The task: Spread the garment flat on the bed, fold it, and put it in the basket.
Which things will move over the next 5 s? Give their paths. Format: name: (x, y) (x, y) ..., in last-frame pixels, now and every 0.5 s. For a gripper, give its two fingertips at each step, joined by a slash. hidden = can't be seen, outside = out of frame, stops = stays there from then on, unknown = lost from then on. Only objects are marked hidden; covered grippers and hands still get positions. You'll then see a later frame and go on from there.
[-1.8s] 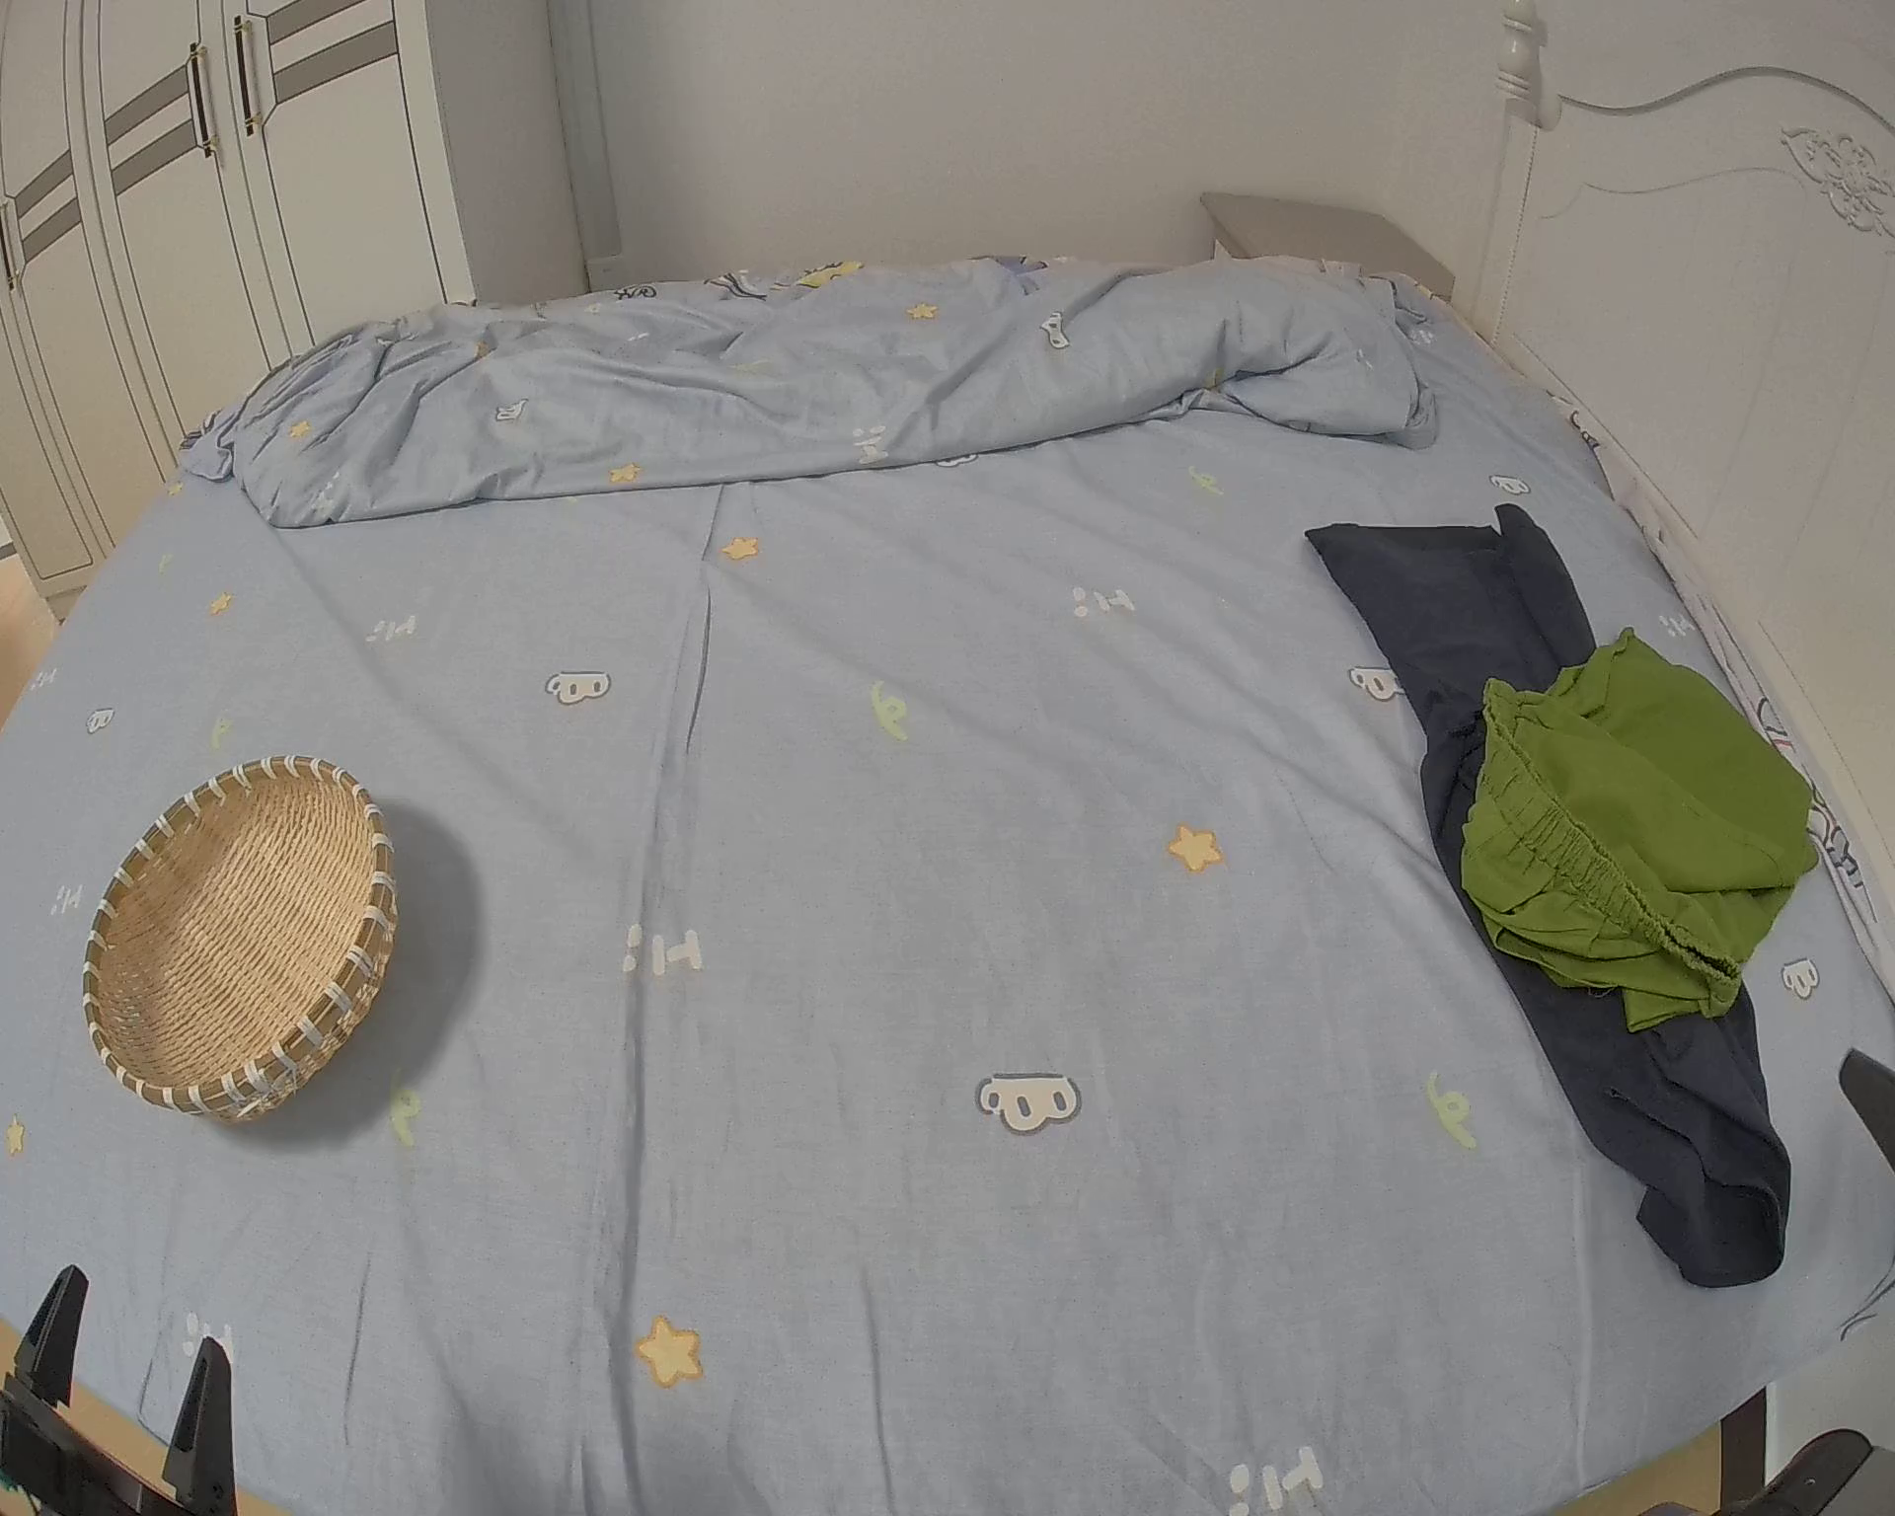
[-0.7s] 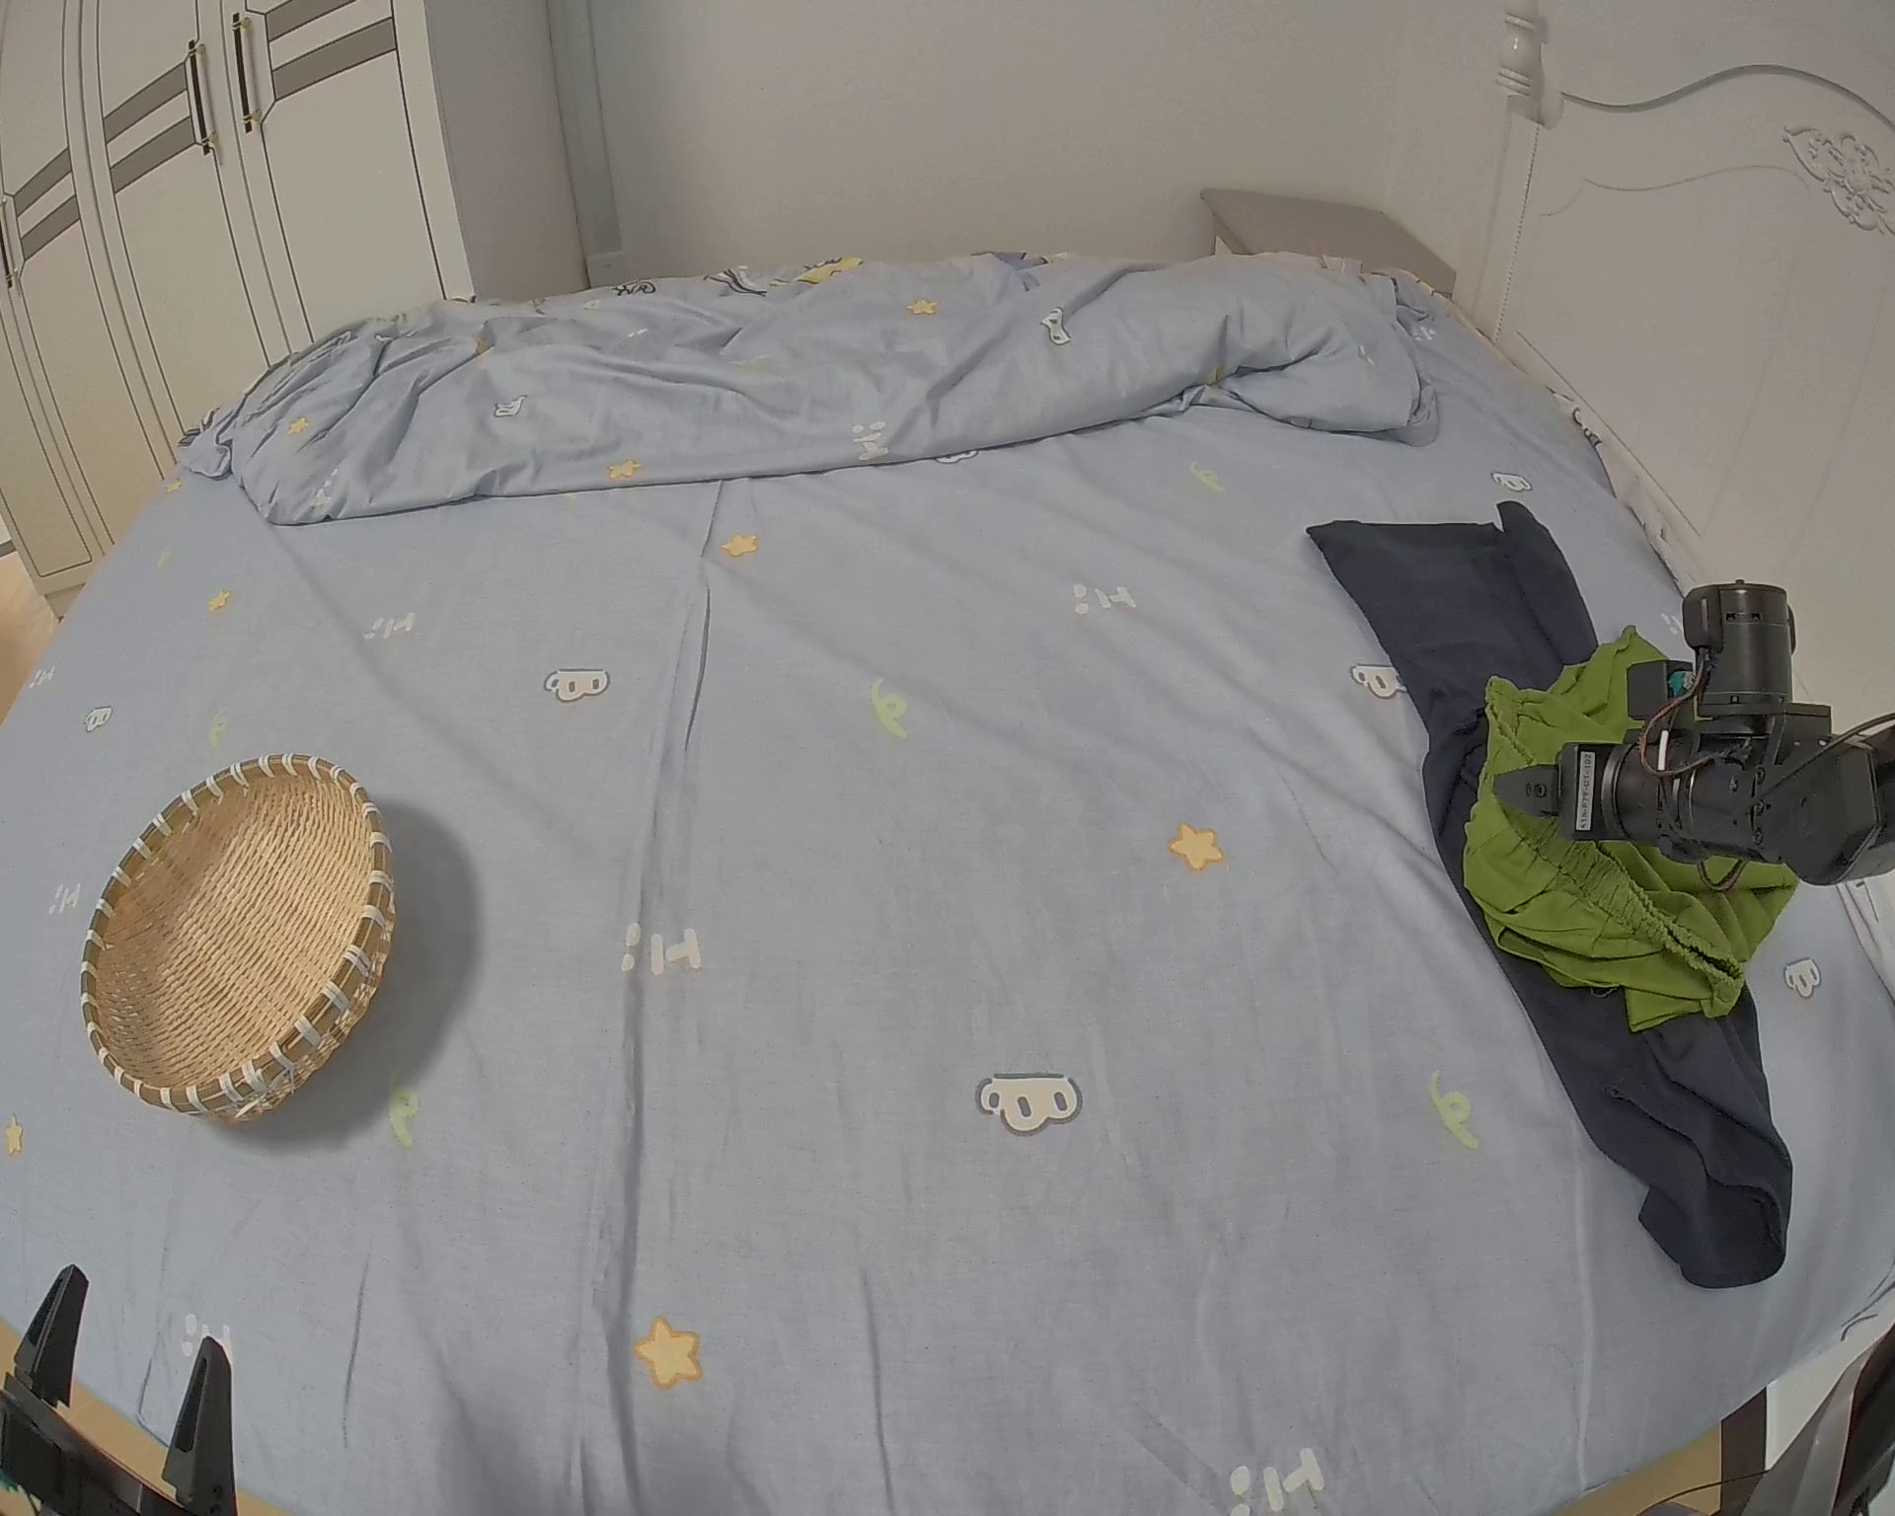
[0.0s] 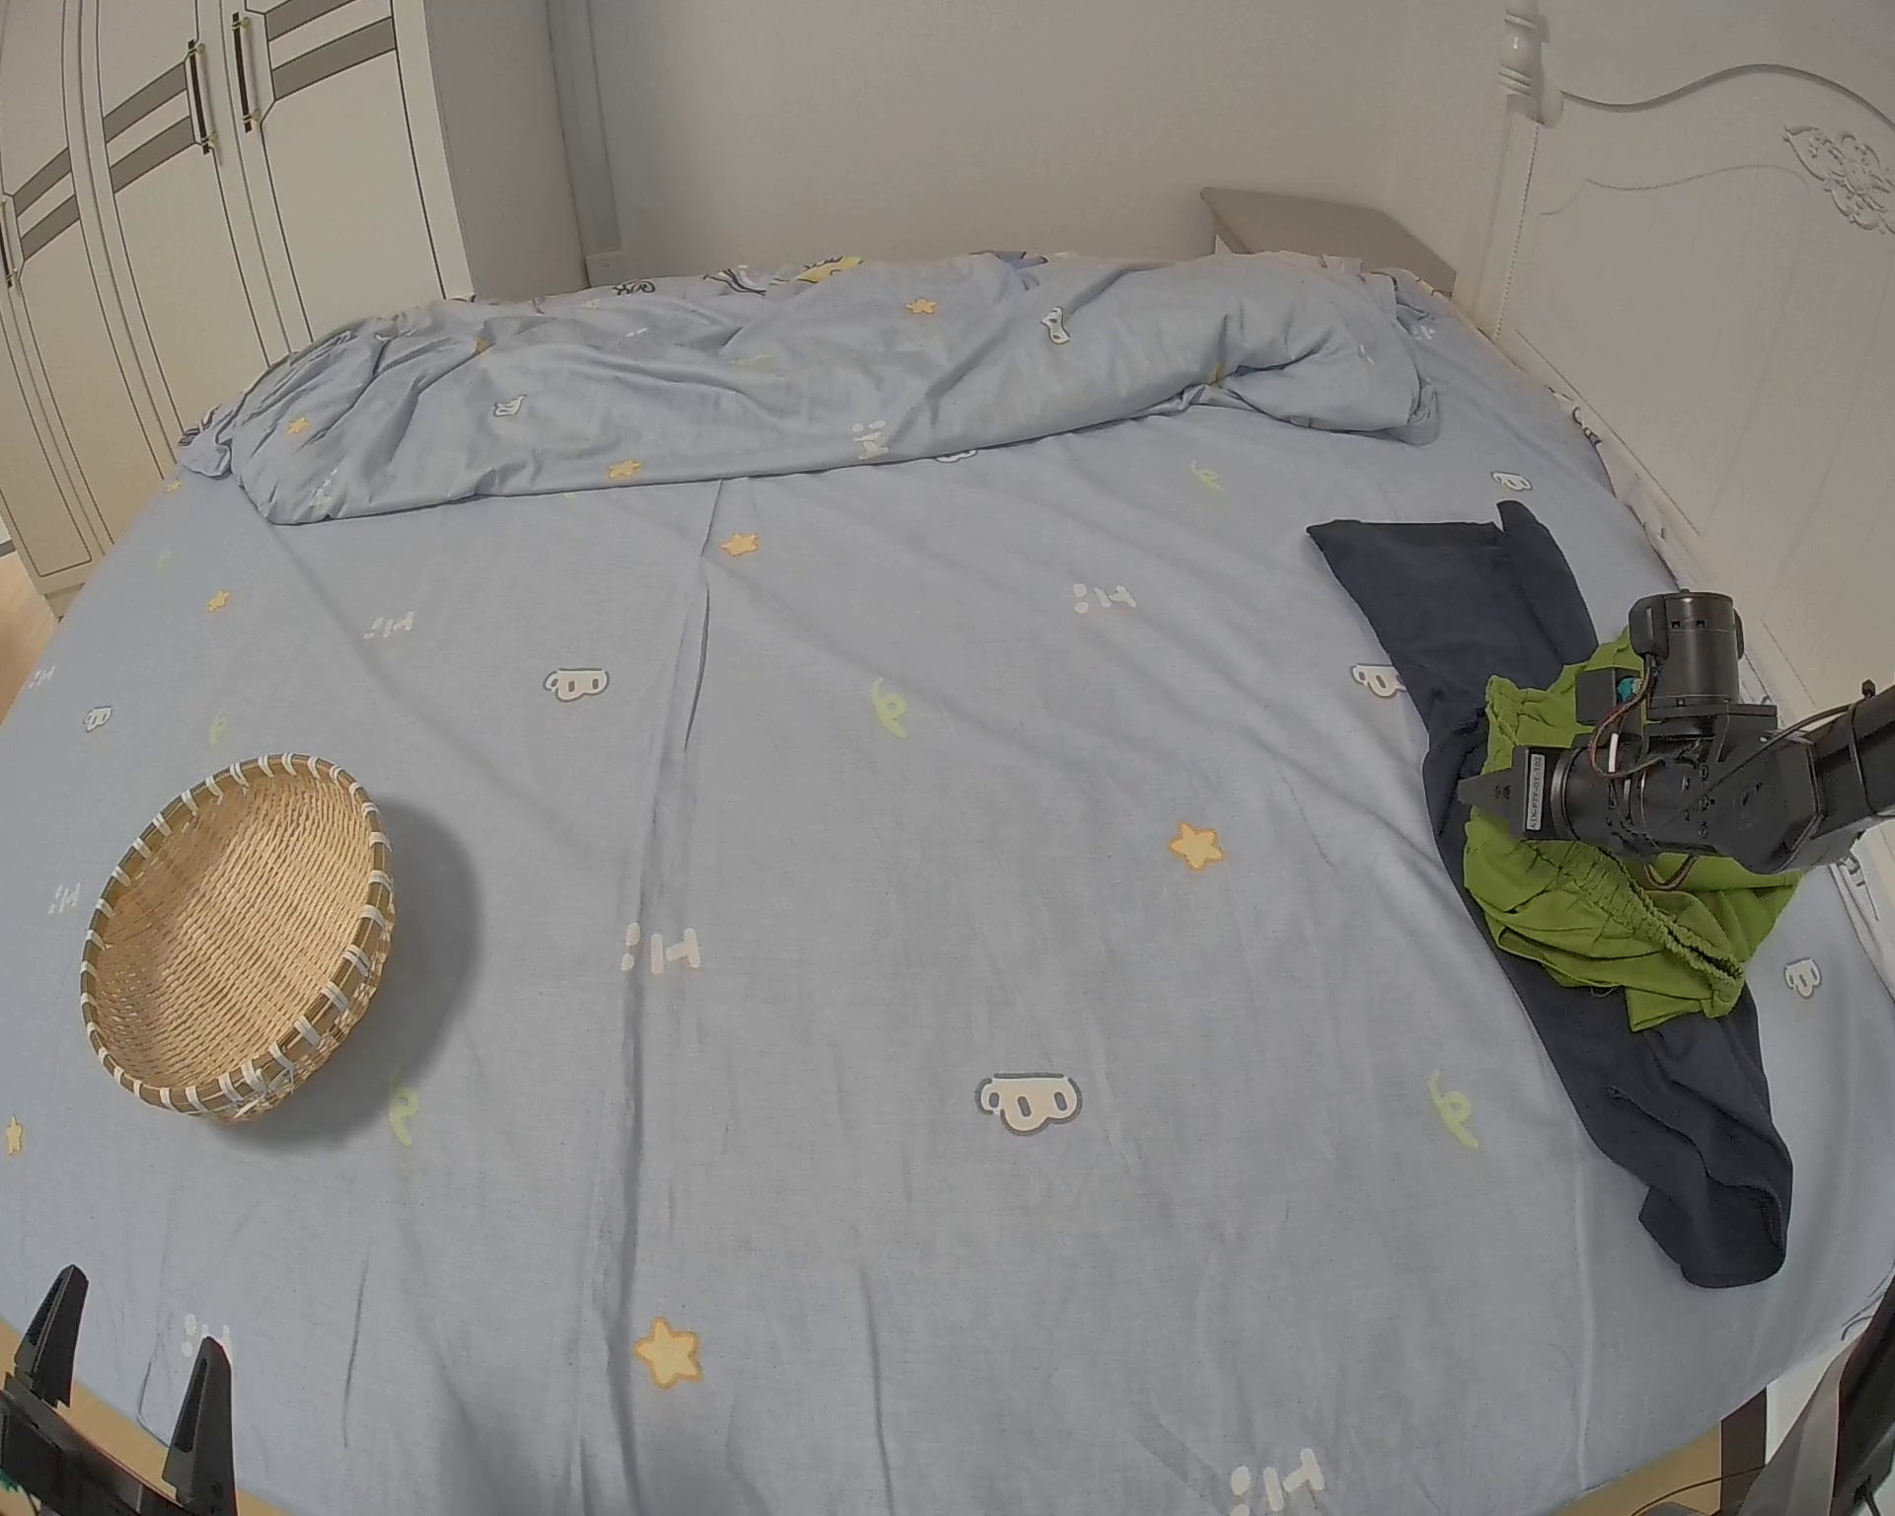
green shorts: (1631, 826) (1637, 823) (1634, 785) (1551, 792) (1278, 881) (1084, 1010) (1038, 1050) (1023, 1067) (1007, 1084) stops
robot's left gripper: (80, 1264)/(214, 1338) (80, 1264)/(214, 1338) (80, 1263)/(214, 1338) (80, 1263)/(214, 1338) (80, 1264)/(214, 1338) (80, 1263)/(214, 1338) (80, 1264)/(214, 1338) (80, 1263)/(214, 1338) (74, 1257)/(210, 1335) outside/(70, 1203) (357, 1121)/(450, 1159)
robot's right gripper: (1465, 791)/(1537, 794) (1501, 773)/(1515, 774) (1524, 613)/(1540, 616) (1445, 556)/(1464, 562) (1121, 530)/(1152, 537) (853, 658)/(889, 661) (653, 957)/(878, 902) (863, 906)/(1064, 870) (1271, 958)/(1419, 946) (1353, 926)/(1490, 924) (1386, 901)/(1520, 906)

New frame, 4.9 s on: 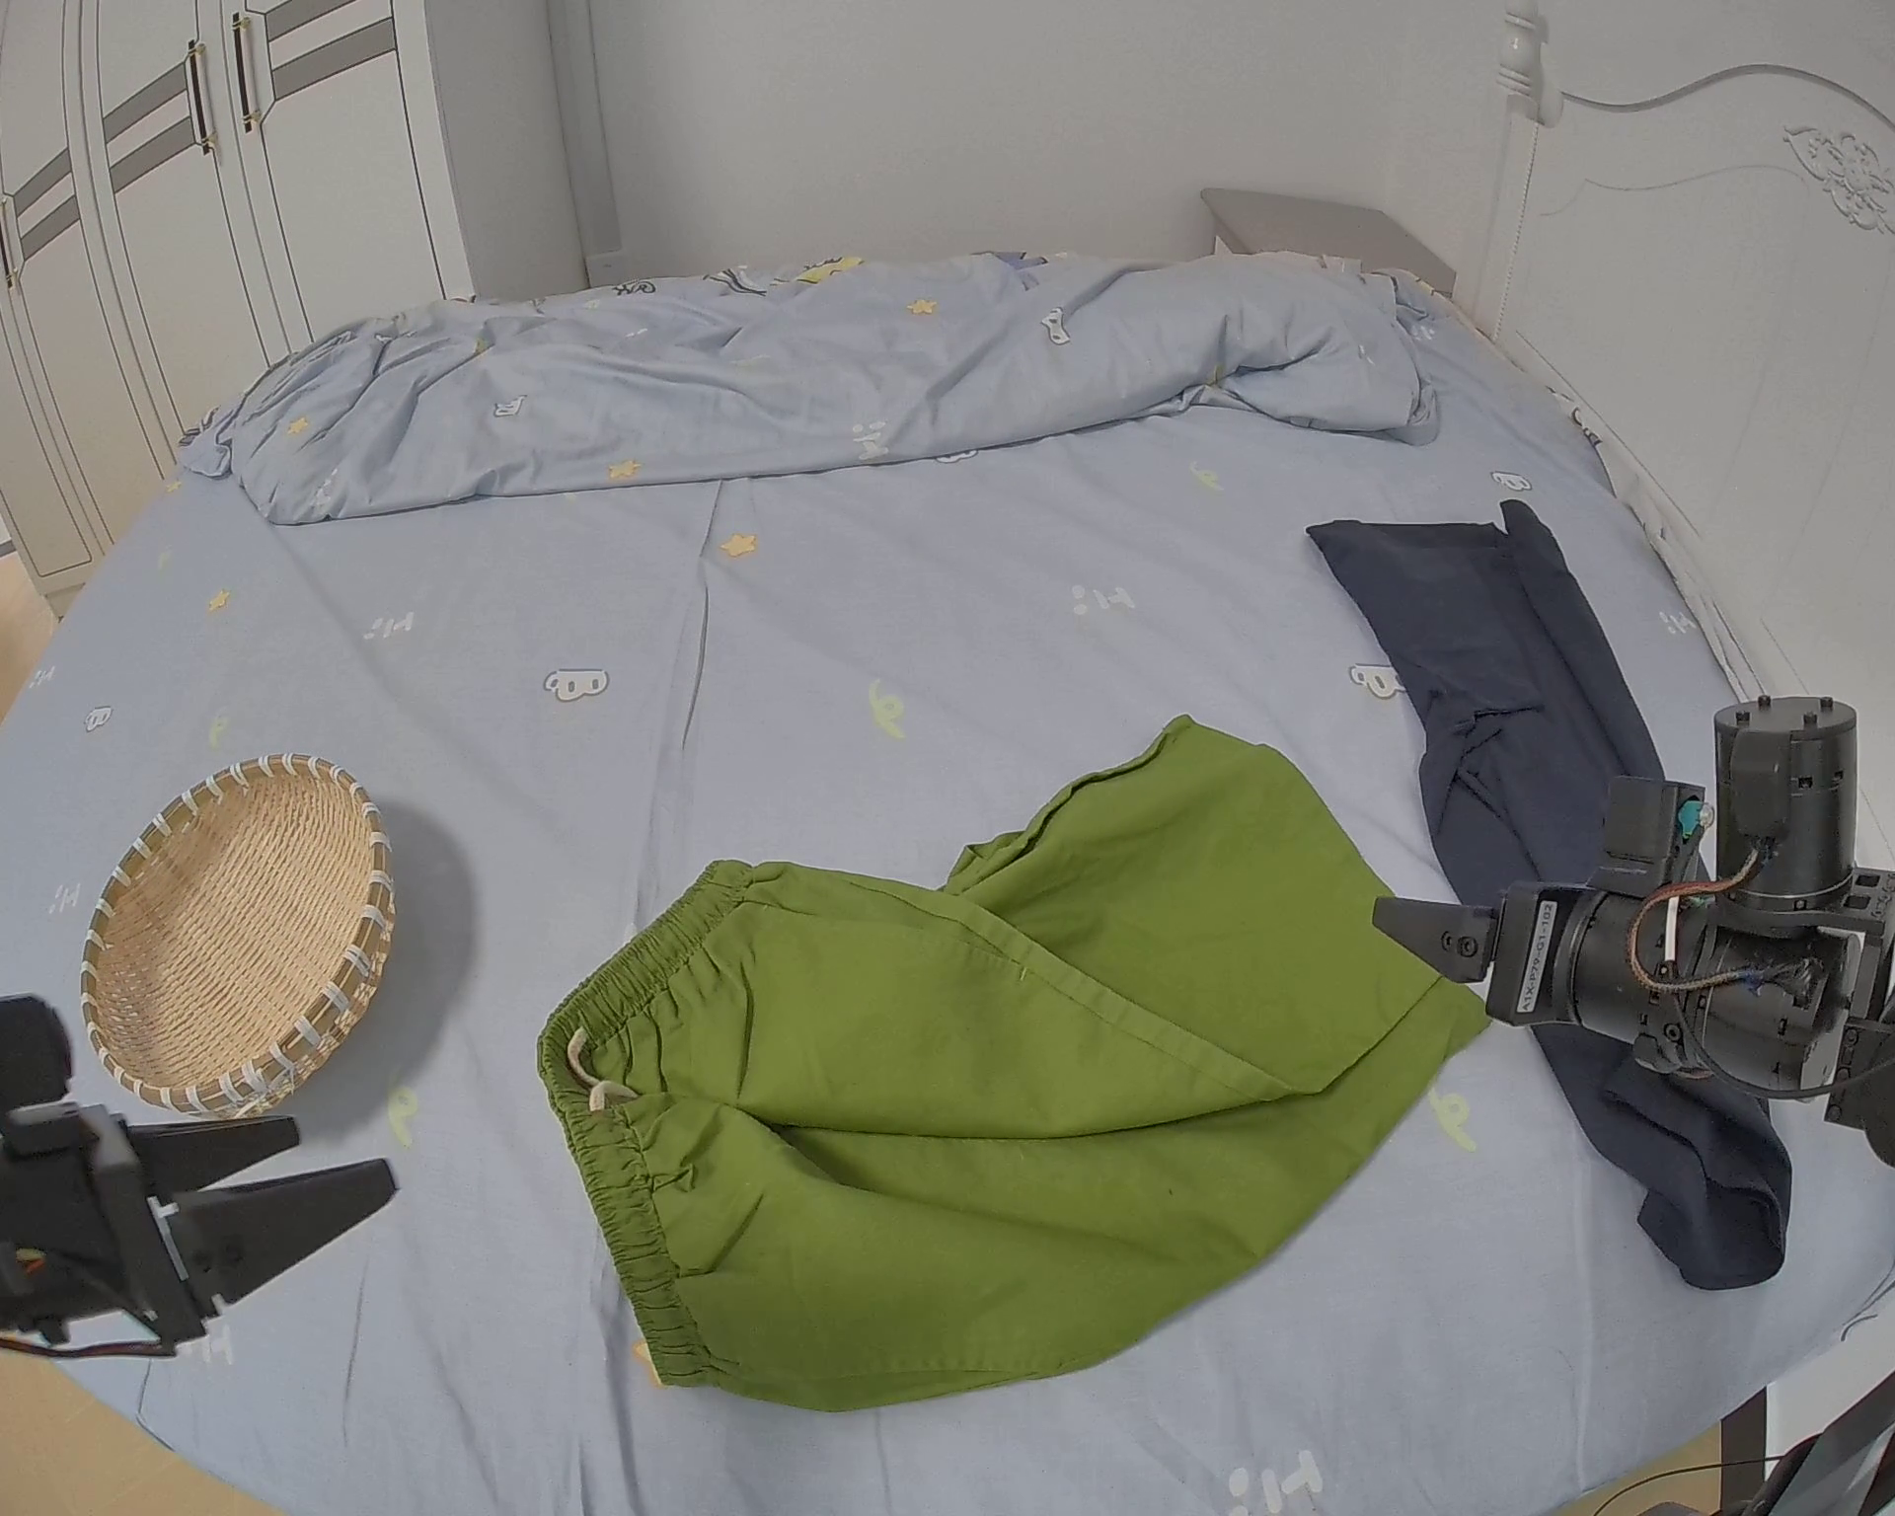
green shorts: (1007, 1084) (1007, 1084) (1007, 1084) (1007, 1084) (1007, 1084) (1007, 1090) (989, 1089) (960, 1083) (933, 1078) stops
robot's left gripper: (289, 1113)/(378, 1169) (527, 1194)/(625, 1216) (583, 1226)/(682, 1262) (651, 1197)/(752, 1235) (692, 1287)/(790, 1338) (716, 1341)/(786, 1385) (654, 1327)/(664, 1331) (534, 1293)/(544, 1293) (503, 1269)/(513, 1269) stops
robot's right gripper: (1382, 909)/(1516, 912) (1400, 884)/(1531, 894) (1403, 896)/(1534, 904) (1403, 906)/(1534, 912) (1402, 909)/(1533, 914) (1402, 908)/(1534, 914) (1404, 936)/(1533, 939) (1486, 964)/(1562, 1012) (1414, 1093)/(1468, 1133) (1358, 1129)/(1405, 1159) (1347, 1135)/(1393, 1160)

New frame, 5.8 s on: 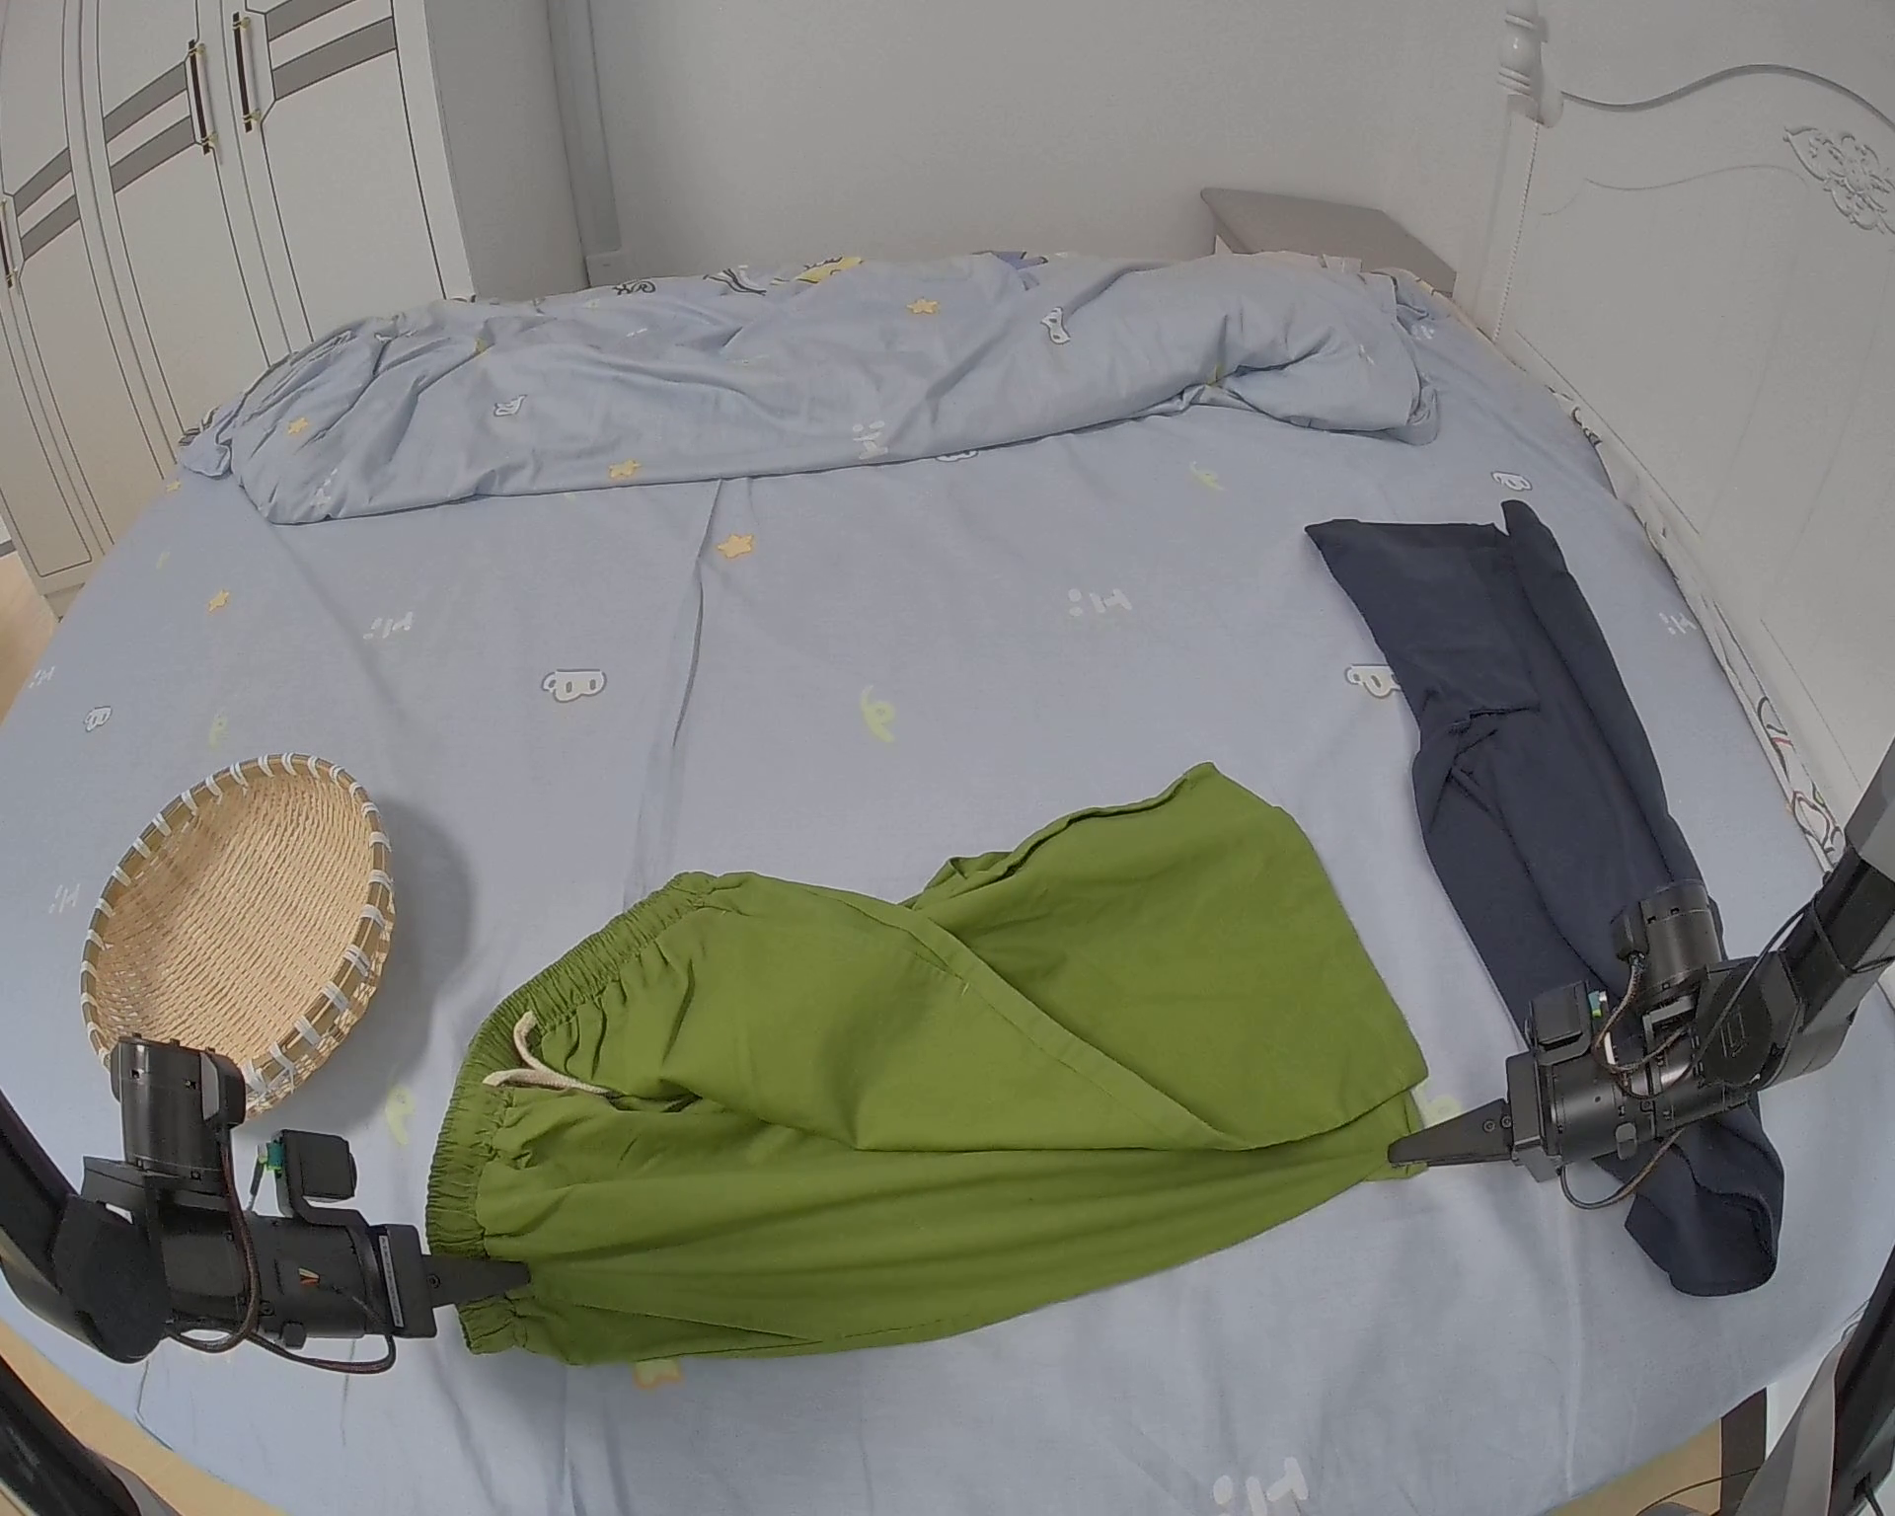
green shorts: (936, 1078) (940, 1116) (946, 1186) (953, 1229) (953, 1232) (953, 1234) (953, 1235) (953, 1235) (951, 1231) (938, 1211) (926, 1190)
robot's left gripper: (507, 1266)/(517, 1266) (494, 1316)/(504, 1316) (464, 1343)/(475, 1345) (473, 1378)/(484, 1381) (477, 1387)/(518, 1396) (386, 1298)/(478, 1308) (370, 968)/(481, 954) (567, 896)/(687, 890) (663, 958)/(773, 951) (717, 970)/(725, 970) (629, 869)/(636, 867)
robot's right gripper: (1400, 1152)/(1403, 1154) (1424, 1207)/(1431, 1207) (1465, 1313)/(1472, 1310) (1465, 1390)/(1473, 1388) (1402, 1437)/(1477, 1407) (1402, 1372)/(1497, 1339) (1434, 1005)/(1526, 999) (1415, 963)/(1510, 963) stops

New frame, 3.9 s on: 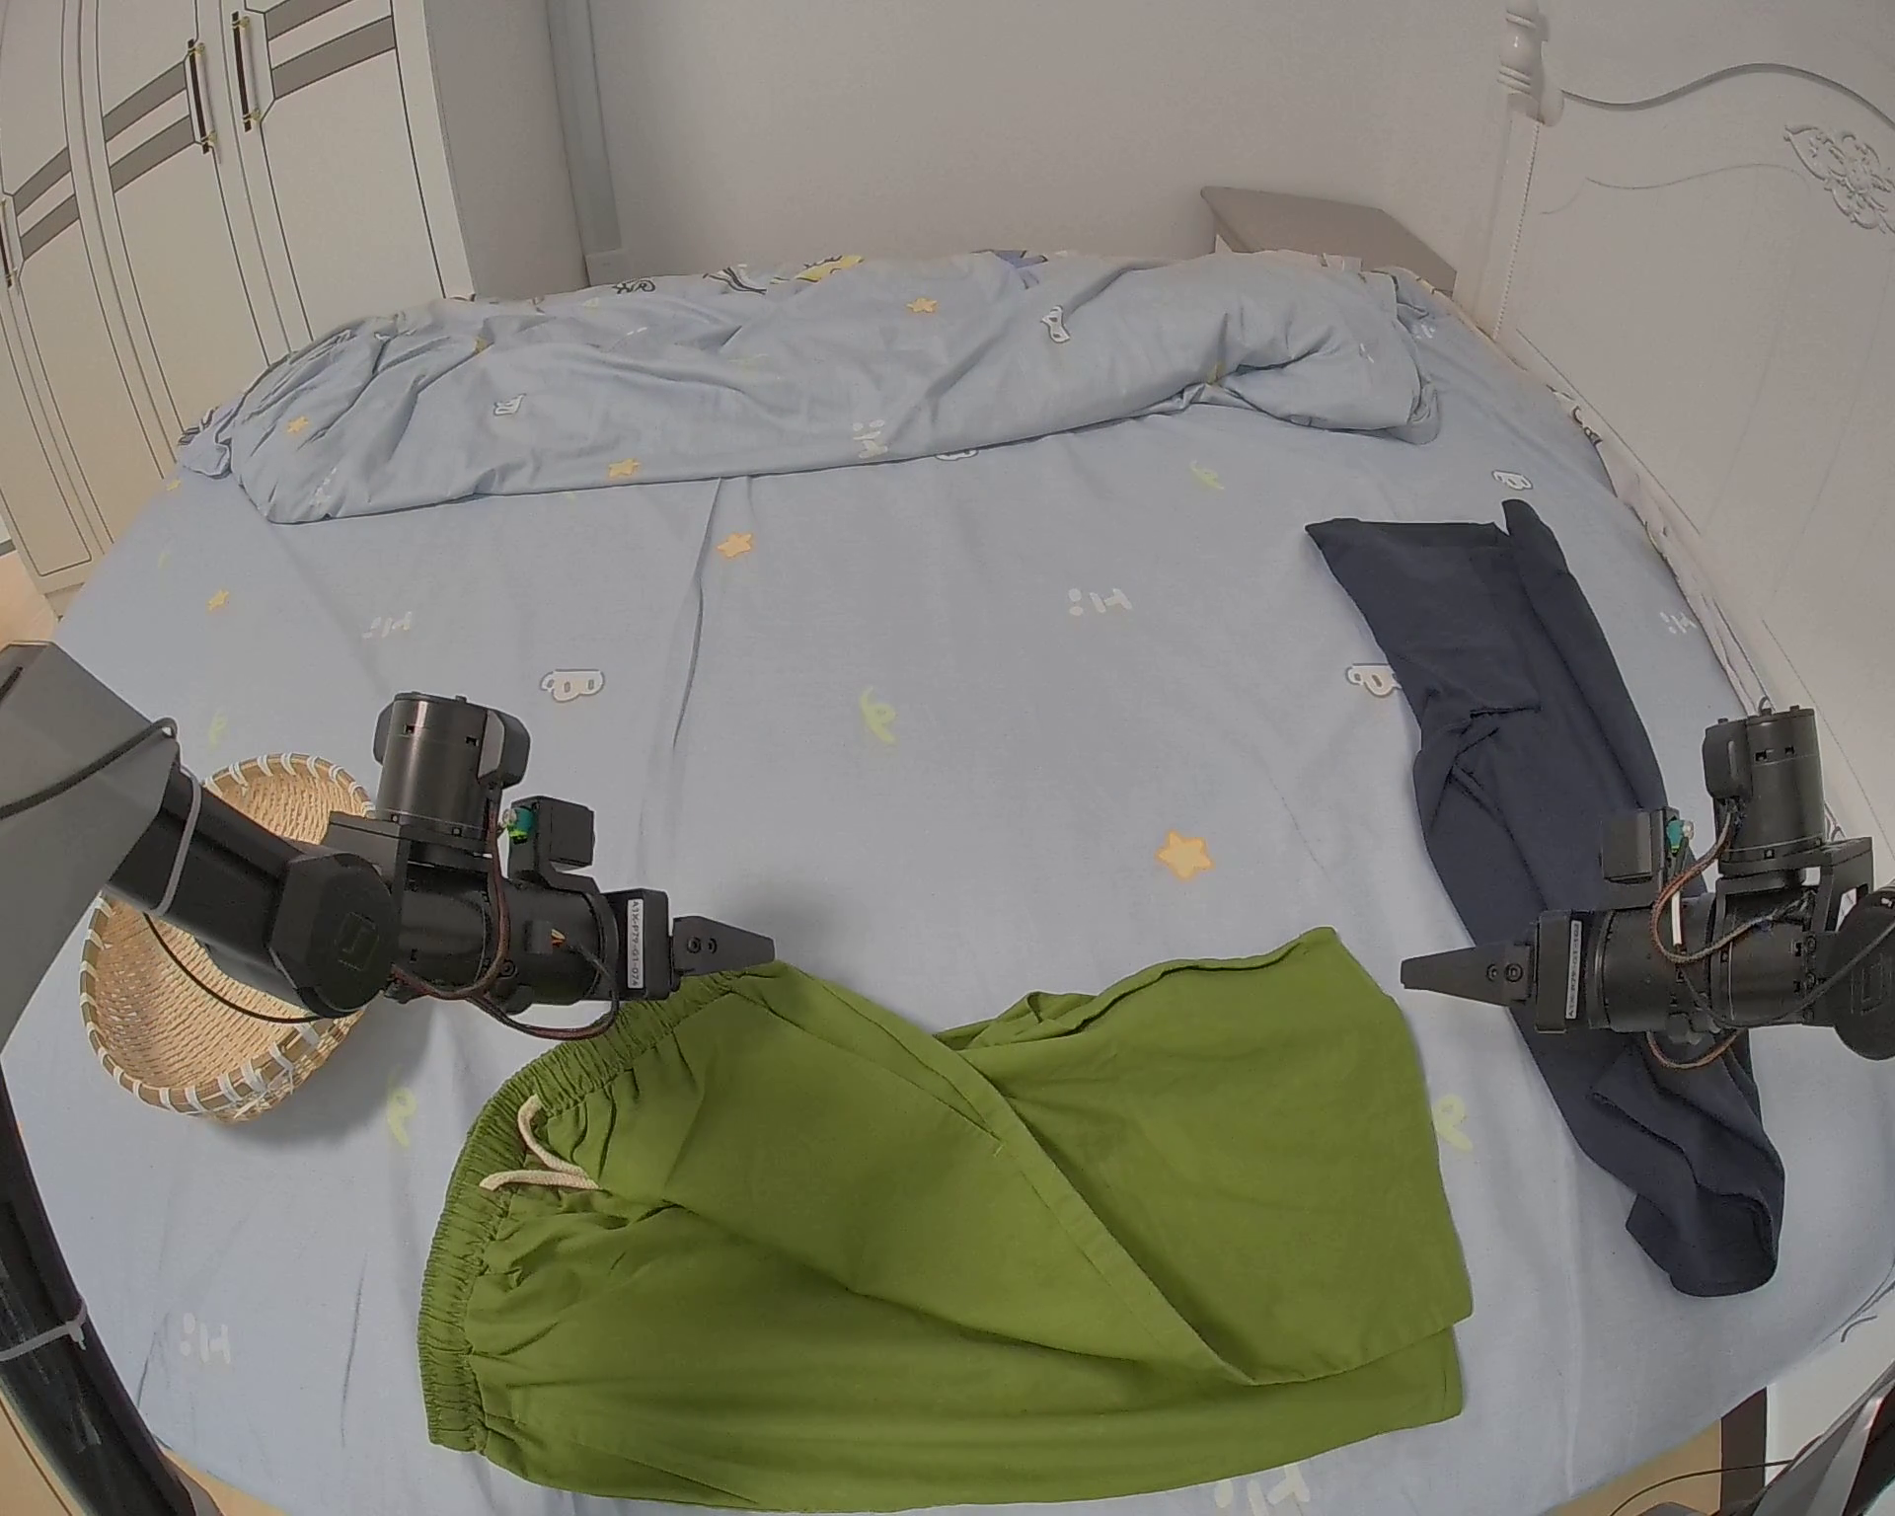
green shorts: (953, 1235) (941, 1215) (928, 1195) (918, 1179) (918, 1181) (918, 1183) (918, 1184) (918, 1184) (918, 1181) (930, 1158) (936, 1128)
robot's left gripper: (649, 950)/(767, 945) (719, 971)/(726, 971) (662, 902)/(669, 901) (532, 783)/(539, 779) (557, 818)/(564, 815) (545, 814)/(552, 811) (546, 816)/(552, 813) (545, 816)/(552, 813) (540, 816)/(547, 813) (510, 789)/(516, 787) (480, 784)/(486, 782)
robot's right gripper: (1408, 973)/(1503, 972) (1408, 978)/(1503, 978) (1409, 975)/(1504, 976) (1422, 967)/(1516, 971) (1428, 1074)/(1511, 1075) (1395, 1175)/(1472, 1154) (1367, 1168)/(1443, 1143) (1414, 1143)/(1420, 1141) (1419, 1081)/(1426, 1080) (1405, 870)/(1413, 869) (1428, 724)/(1435, 724)

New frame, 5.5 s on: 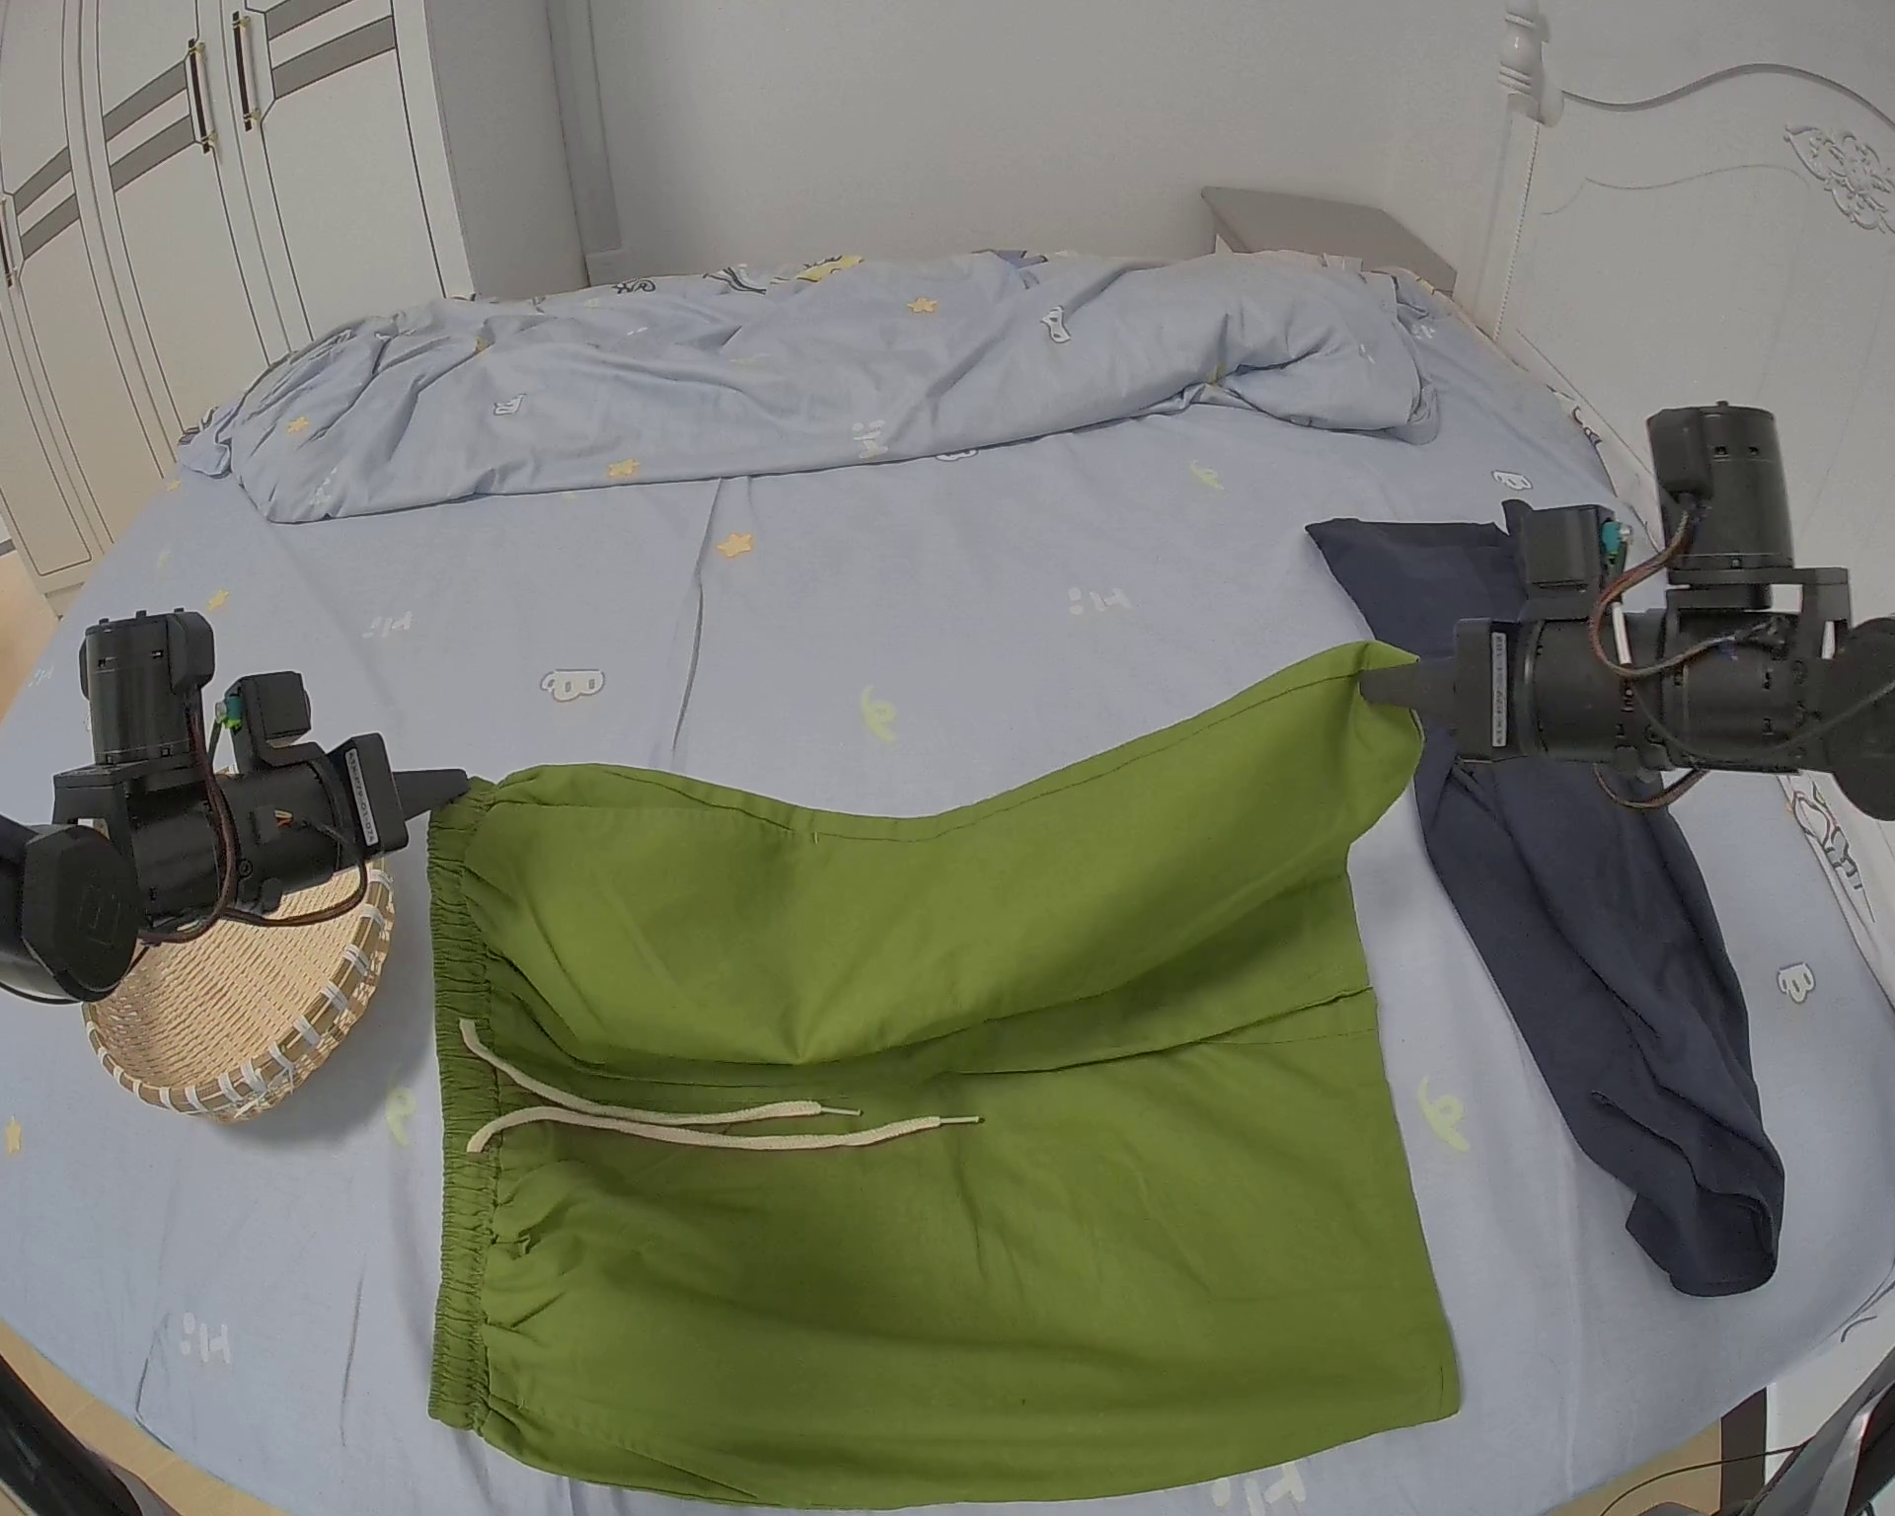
green shorts: (933, 1098) (939, 1079) (941, 1062) (939, 1057) (942, 1067) (946, 1077) stops
robot's left gripper: (455, 777)/(461, 775) (468, 748)/(474, 746) (480, 717)/(486, 715) (482, 714)/(488, 712) (488, 736)/(524, 723) (463, 756)/(561, 721) (447, 952)/(533, 909) (453, 1220)/(528, 1184) (436, 1254)/(510, 1221) (476, 1289)/(554, 1265) (503, 1317)/(511, 1315)
robot's right gripper: (1368, 685)/(1376, 685) (1307, 639)/(1316, 638) (1283, 647)/(1292, 646) (1264, 669)/(1273, 669) (1228, 692)/(1275, 688) (1216, 680)/(1333, 674) (1303, 804)/(1424, 817) (1382, 1034)/(1502, 1039) (1386, 1050)/(1504, 1052) (1391, 1055)/(1508, 1059) (1393, 1089)/(1510, 1087)

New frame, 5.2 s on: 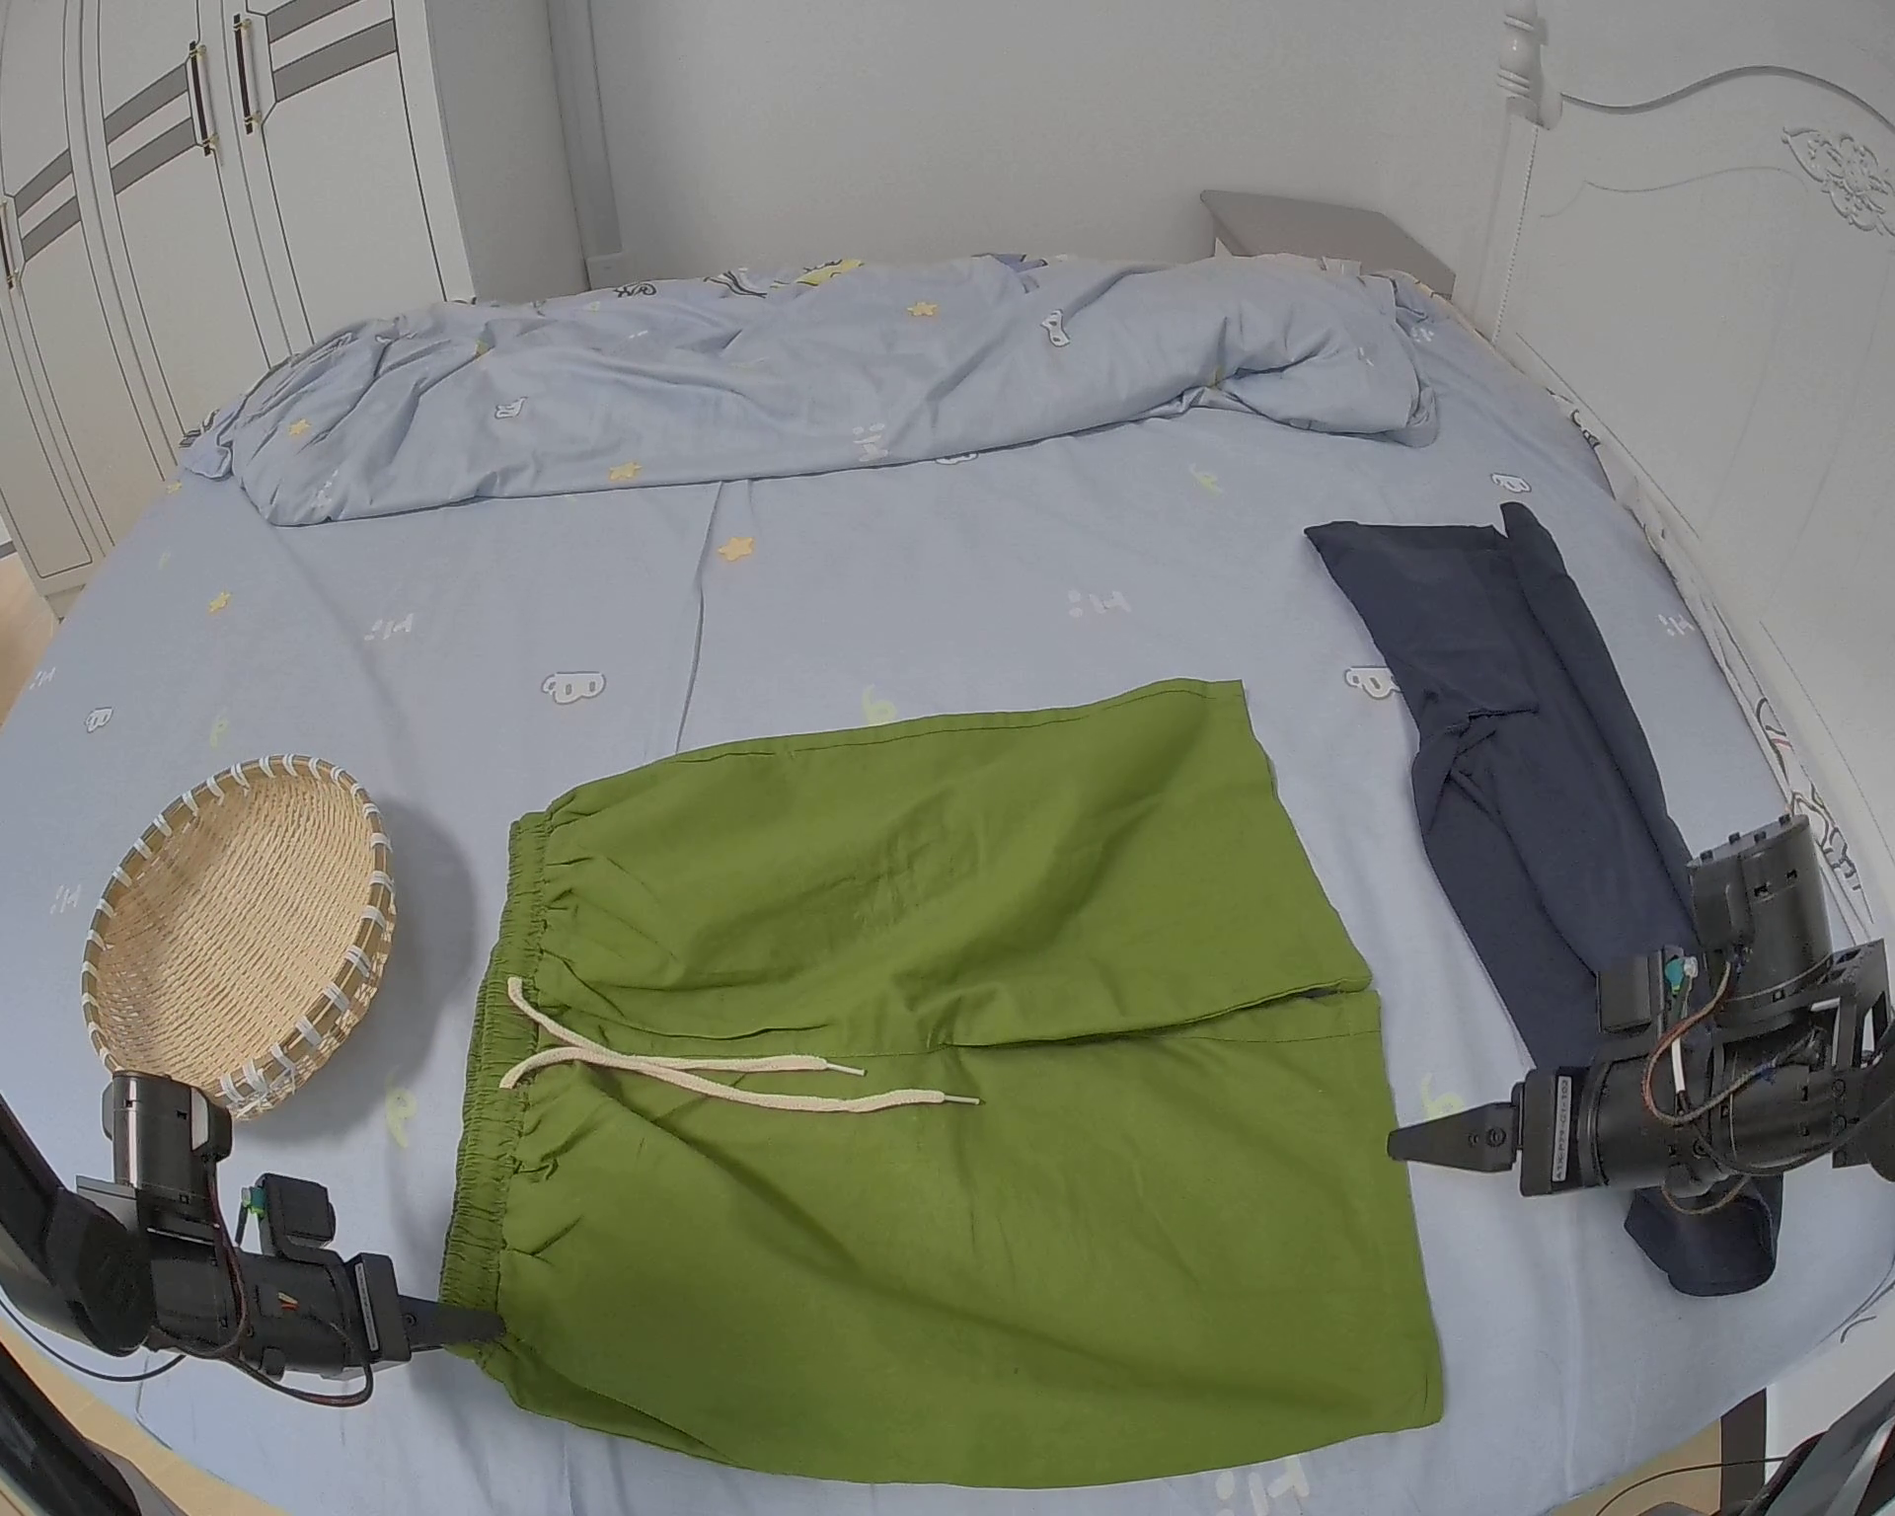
green shorts: (947, 1090) (940, 1087) (939, 1087) (940, 1088) (947, 1097) (953, 1105) (942, 1019) (932, 931) (930, 874) stops
robot's left gripper: (491, 1322)/(500, 1320) (466, 1315)/(474, 1312) (464, 1312)/(472, 1309) (468, 1309)/(476, 1306) (468, 1311)/(476, 1308) (460, 1326)/(469, 1324) (453, 1241)/(461, 1236) (415, 934)/(424, 924) (458, 840)/(468, 830) (477, 833)/(486, 823) (499, 818)/(509, 808)
robot's right gripper: (1395, 1141)/(1511, 1135) (1379, 1381)/(1460, 1364) (1339, 1433)/(1417, 1412) (1312, 1418)/(1383, 1395) (1360, 1413)/(1366, 1412) (1393, 1472)/(1399, 1469) (1394, 1317)/(1400, 1316) (1395, 856)/(1403, 857) (1339, 673)/(1348, 675) (1301, 699)/(1310, 700) (1280, 687)/(1288, 688)

